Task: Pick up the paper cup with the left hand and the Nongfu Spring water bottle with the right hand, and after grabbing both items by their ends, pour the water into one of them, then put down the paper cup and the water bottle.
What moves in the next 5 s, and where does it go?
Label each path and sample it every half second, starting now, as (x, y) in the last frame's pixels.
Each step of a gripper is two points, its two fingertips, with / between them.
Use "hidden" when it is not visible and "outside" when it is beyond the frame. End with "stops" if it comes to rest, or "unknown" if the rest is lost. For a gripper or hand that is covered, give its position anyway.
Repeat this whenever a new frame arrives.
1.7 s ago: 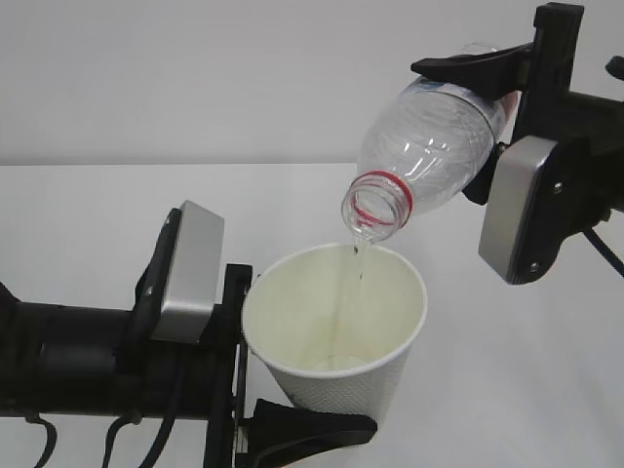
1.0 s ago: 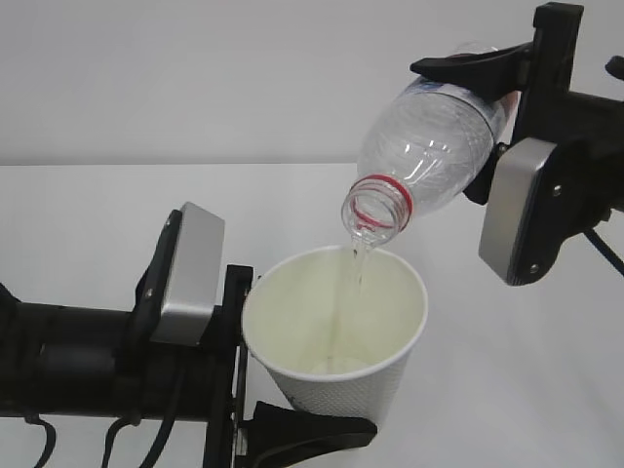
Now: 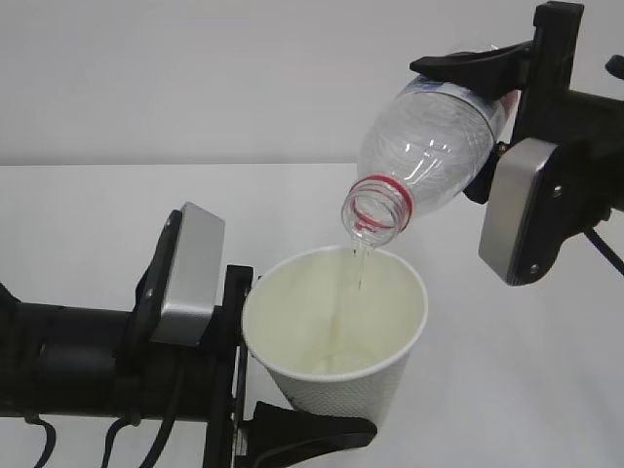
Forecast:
white paper cup: (334, 340) (334, 340) (334, 340) (334, 340) (334, 341) (334, 341) (335, 344) (336, 351) (336, 358) stops
robot's left gripper: (357, 345)/(369, 431) (357, 346)/(369, 431) (357, 346)/(369, 431) (357, 346)/(369, 431) (357, 346)/(369, 432) (357, 346)/(368, 432) (357, 346)/(368, 432) (358, 359)/(366, 447) stops

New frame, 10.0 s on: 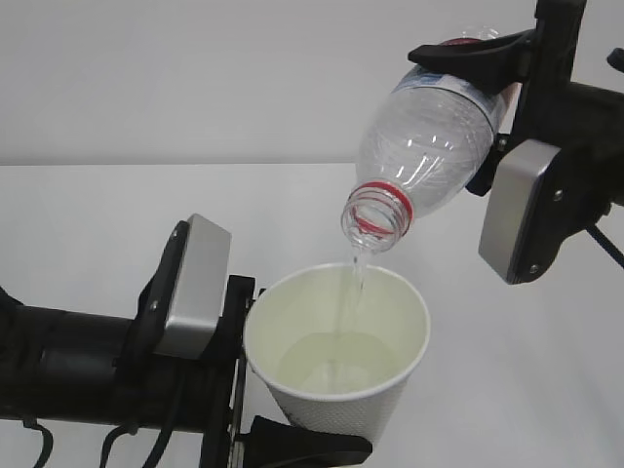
clear water bottle with red label: (439, 131) (439, 131) (439, 131) (439, 131) (439, 131) (439, 131) (439, 131) (439, 132) (439, 132) (440, 126) (446, 109)

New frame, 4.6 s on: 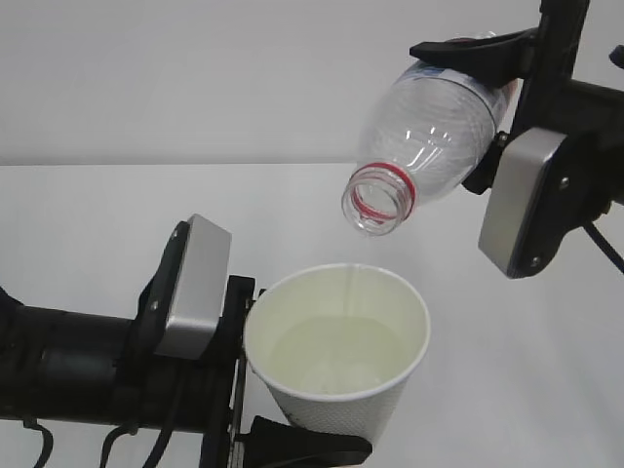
clear water bottle with red label: (441, 125) (446, 107) (452, 90) (457, 73) (475, 81) (501, 103) (540, 126) (582, 144) (604, 150) (577, 154) (546, 152)
robot's right gripper: (412, 125)/(420, 63) (409, 126)/(424, 62) (406, 127)/(427, 62) (402, 126)/(430, 64) (401, 123)/(431, 67) (417, 141)/(452, 100) (479, 175)/(522, 151) (524, 187)/(573, 172) (547, 182)/(597, 169) (520, 191)/(567, 178) (494, 184)/(538, 173)

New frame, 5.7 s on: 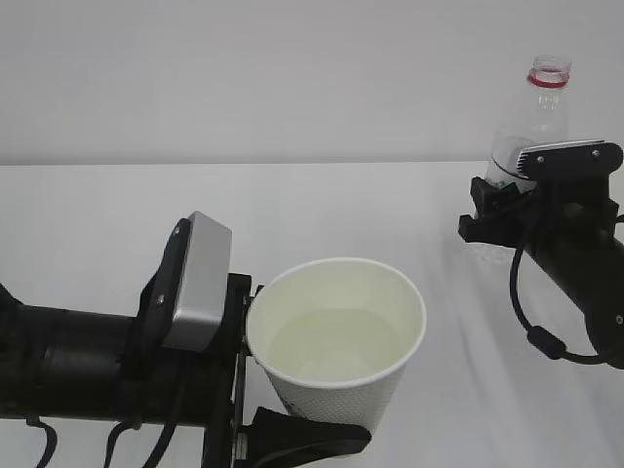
white paper cup: (335, 349) (335, 349) (335, 349) (335, 349) (335, 349) (335, 347) (334, 344) (334, 341) (333, 337) stops
clear water bottle with red label: (520, 164) (503, 172) (495, 180) (494, 182) stops
robot's left gripper: (352, 355)/(363, 438) (352, 355)/(363, 437) (352, 355)/(363, 437) (352, 355)/(363, 437) (352, 355)/(363, 437) (352, 353)/(363, 434) (351, 351)/(364, 431) (351, 351)/(364, 431) (351, 343)/(365, 421) stops
robot's right gripper: (475, 193)/(515, 185) (462, 200)/(499, 193) (457, 200)/(494, 194) (455, 209)/(492, 202) (451, 209)/(497, 201) (449, 203)/(499, 195) (449, 208)/(500, 202) (457, 209)/(510, 202) (473, 214)/(528, 205) (503, 216)/(562, 206) (539, 233)/(603, 222)

